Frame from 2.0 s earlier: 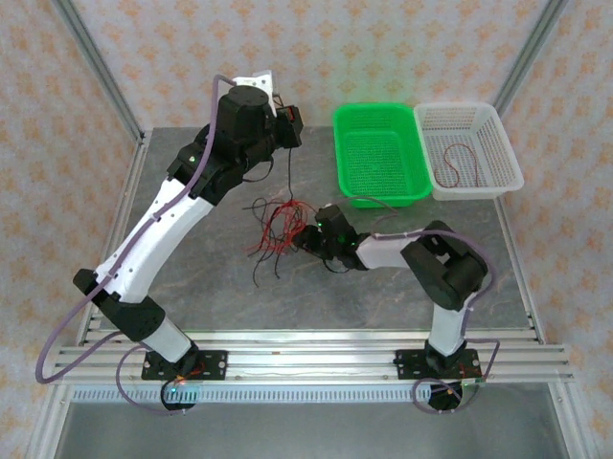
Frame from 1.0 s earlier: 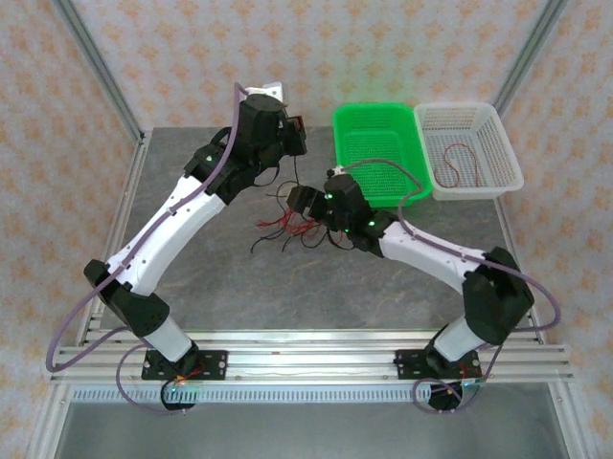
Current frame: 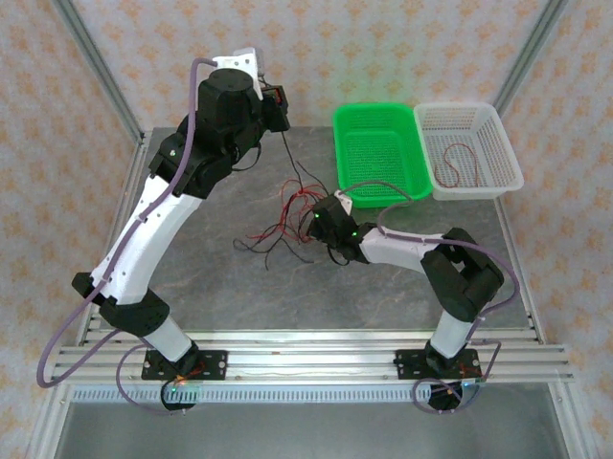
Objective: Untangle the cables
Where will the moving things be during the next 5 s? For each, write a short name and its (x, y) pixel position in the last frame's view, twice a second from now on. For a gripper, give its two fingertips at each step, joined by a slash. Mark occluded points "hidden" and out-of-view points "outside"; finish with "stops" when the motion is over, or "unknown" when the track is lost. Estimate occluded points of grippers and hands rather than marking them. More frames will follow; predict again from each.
black cable: (289, 156) (267, 150) (249, 146) (242, 157) (240, 177) (243, 173) (244, 171) (230, 159) (224, 140) (237, 118) (260, 99)
black cable: (268, 243) (266, 237) (266, 232) (266, 232) (265, 234) (263, 233) (262, 232) (261, 233) (261, 233) (264, 229) (265, 227)
black cable: (309, 199) (314, 211) stops
red cable: (302, 207) (305, 214) (313, 224) (323, 233) (324, 238) (327, 246) (329, 250) (327, 254) (325, 257) stops
red cable: (292, 213) (296, 213) (303, 216) (309, 224) (307, 228) (308, 235) (308, 237) (306, 238) (306, 238) (308, 236) (310, 235)
red cable: (285, 214) (285, 208) (288, 207) (291, 214) (288, 221) (284, 225) (282, 227) (277, 226) (276, 224) (279, 224) (283, 223)
robot's left gripper: (277, 91)/(277, 91) (236, 69)/(236, 69) (188, 59)/(189, 59) (186, 78)/(186, 78) (221, 129)/(222, 129) (218, 116)/(218, 116) (218, 109)/(218, 109) (205, 87)/(205, 87) (157, 59)/(157, 59) (173, 57)/(173, 57) (208, 18)/(208, 18)
robot's right gripper: (317, 223)/(318, 224) (329, 244)/(330, 245) (343, 252)/(344, 253) (378, 257)/(379, 258) (322, 233)/(350, 228) (283, 206)/(309, 202) (283, 222)/(303, 203) (298, 232)/(299, 231) (309, 233)/(310, 233) (305, 226)/(325, 221) (333, 198)/(364, 196)

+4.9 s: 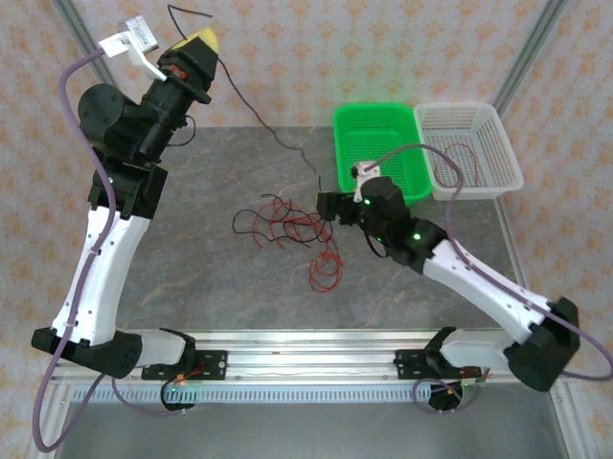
black cable: (247, 100) (309, 92) (348, 83) (368, 135) (375, 190) (373, 186) (372, 182) (373, 174) stops
red cable: (321, 256) (321, 256) (321, 256) (321, 256) (321, 256) (321, 256) (321, 256) (321, 256) (321, 256) (321, 256) (316, 235)
robot's left gripper: (207, 30)/(207, 30) (280, 2)/(280, 2) (332, 5)/(332, 5) (371, 111)/(371, 111) (365, 149)/(365, 149) (352, 138)/(352, 138) (347, 134)/(372, 139) (339, 120)/(372, 127) (251, 108)/(293, 102) (235, 176)/(271, 170) (233, 187)/(267, 182)
robot's right gripper: (322, 195)/(353, 192) (369, 206)/(400, 210) (381, 214)/(412, 220) (382, 224)/(414, 230) (383, 223)/(414, 231) (385, 224)/(416, 234) (379, 224)/(411, 235) (372, 222)/(400, 231) (326, 236)/(348, 237) (323, 244)/(337, 240) (329, 237)/(329, 237)

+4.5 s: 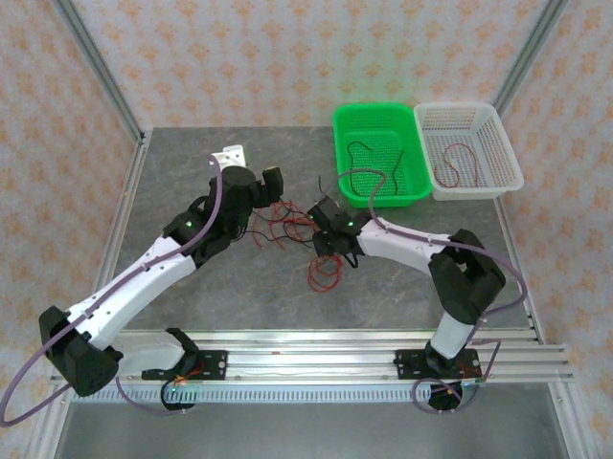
red cable: (321, 256) (316, 235) (311, 213) (306, 191) (306, 180) (306, 178) (339, 142) (405, 93) (459, 88) (470, 111) (457, 149)
robot's left gripper: (235, 176)/(271, 170) (233, 187)/(267, 181) (253, 205)/(281, 204) (282, 210)/(306, 212) (287, 222)/(312, 233) (293, 205)/(314, 212) (291, 210)/(301, 211) (278, 219)/(299, 220) (265, 201)/(299, 202) (251, 197)/(283, 196) (243, 203)/(275, 199)
robot's right gripper: (323, 244)/(337, 240) (329, 237)/(329, 237) (319, 179)/(320, 179) (314, 177)/(314, 177) (317, 164)/(317, 164) (317, 162)/(317, 162) (358, 120)/(358, 120) (427, 73)/(427, 73) (480, 69)/(480, 69) (499, 84)/(499, 84) (482, 113)/(482, 113)

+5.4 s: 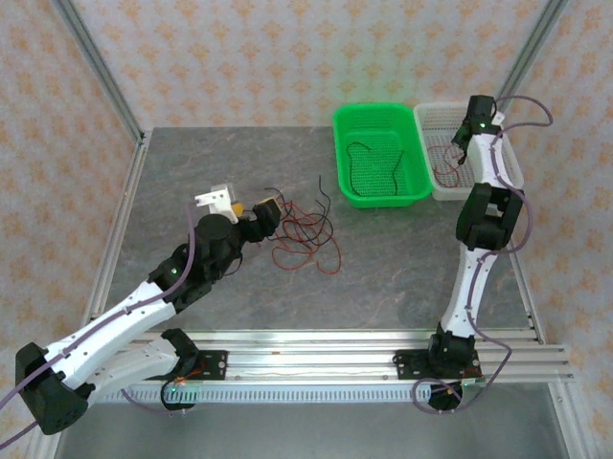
black cable: (265, 227) (265, 227) (265, 227) (265, 227) (265, 227) (265, 226) (267, 217) (269, 207) (269, 199) (267, 192) (271, 171)
red cable: (445, 159) (447, 163) (453, 164) (455, 164) stops
red cable: (312, 240) (312, 240) (312, 240) (312, 240) (312, 240) (312, 240) (308, 240) (302, 238) (298, 238) (300, 247) (305, 250)
robot's left gripper: (241, 205)/(272, 199) (237, 215)/(268, 205) (236, 228)/(264, 217) (243, 237)/(264, 224) (253, 234)/(266, 225) (263, 224)/(263, 224) (261, 208)/(261, 208) (263, 185)/(263, 185) (263, 179)/(263, 179) (261, 174)/(261, 174) (258, 147)/(258, 147)
robot's right gripper: (474, 144)/(474, 144) (465, 145)/(489, 158) (456, 128)/(487, 142) (401, 181)/(430, 188) (396, 196)/(422, 202) (391, 201)/(412, 207) (356, 209)/(374, 213) (314, 216)/(329, 220) (291, 221)/(304, 226) (283, 241)/(296, 243) (296, 247)/(309, 248)

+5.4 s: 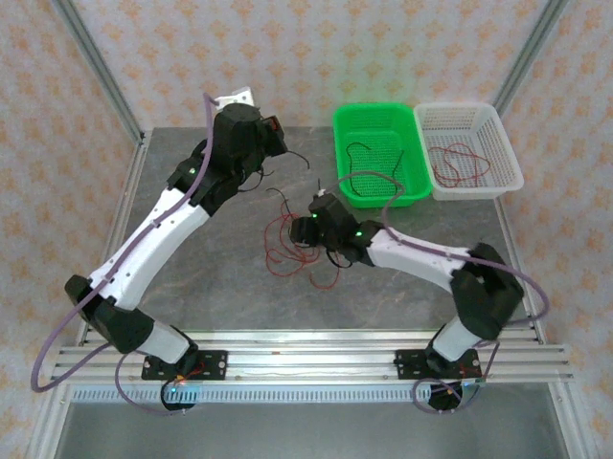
black cable: (274, 155) (316, 142) (357, 149) (373, 164) (371, 176) (369, 177) (362, 178) (352, 177) (352, 177) (352, 177) (358, 176)
robot's left gripper: (274, 124)/(274, 124) (320, 111)/(320, 111) (368, 120)/(368, 120) (377, 141)/(377, 141) (373, 151)/(383, 153) (358, 159)/(381, 167) (367, 141)/(396, 150) (310, 158)/(330, 156) (316, 167)/(334, 163) (322, 168)/(332, 165) (334, 165)/(334, 165)
robot's right gripper: (296, 229)/(313, 231) (328, 218)/(347, 221) (357, 235)/(376, 241) (367, 243)/(385, 249) (369, 244)/(388, 250) (369, 244)/(387, 251) (361, 246)/(380, 253) (357, 241)/(375, 246) stops

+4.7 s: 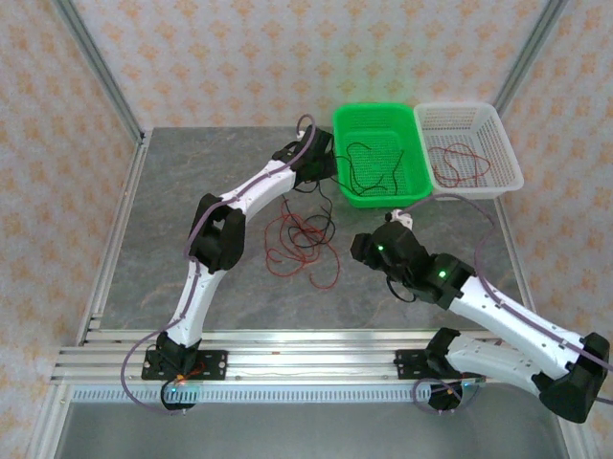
black cable: (352, 177) (362, 176) (365, 180) stops
red cable: (309, 251) (309, 251) (309, 251) (309, 251) (309, 251) (309, 251) (309, 251) (310, 251) (315, 247) (321, 244) (325, 243)
red cable: (286, 242) (286, 242) (286, 242) (286, 242) (286, 242) (286, 242) (286, 242) (286, 240) (287, 231) (291, 227) (293, 226)
robot's left gripper: (327, 167)/(327, 167) (356, 154)/(356, 154) (360, 172)/(361, 172) (352, 157)/(378, 158) (313, 119)/(346, 119) (233, 161)/(265, 153) (215, 173)/(247, 163) (218, 187)/(248, 180) (256, 194)/(283, 198) (283, 184)/(312, 199) (289, 179)/(318, 195)
robot's right gripper: (358, 241)/(377, 247) (363, 234)/(382, 240) (377, 232)/(395, 240) (378, 233)/(396, 240) (341, 249)/(359, 253) (295, 263)/(312, 251) (281, 261)/(289, 249) (284, 250)/(284, 250) (285, 215)/(285, 215) (291, 208)/(292, 208) (301, 203)/(301, 203)

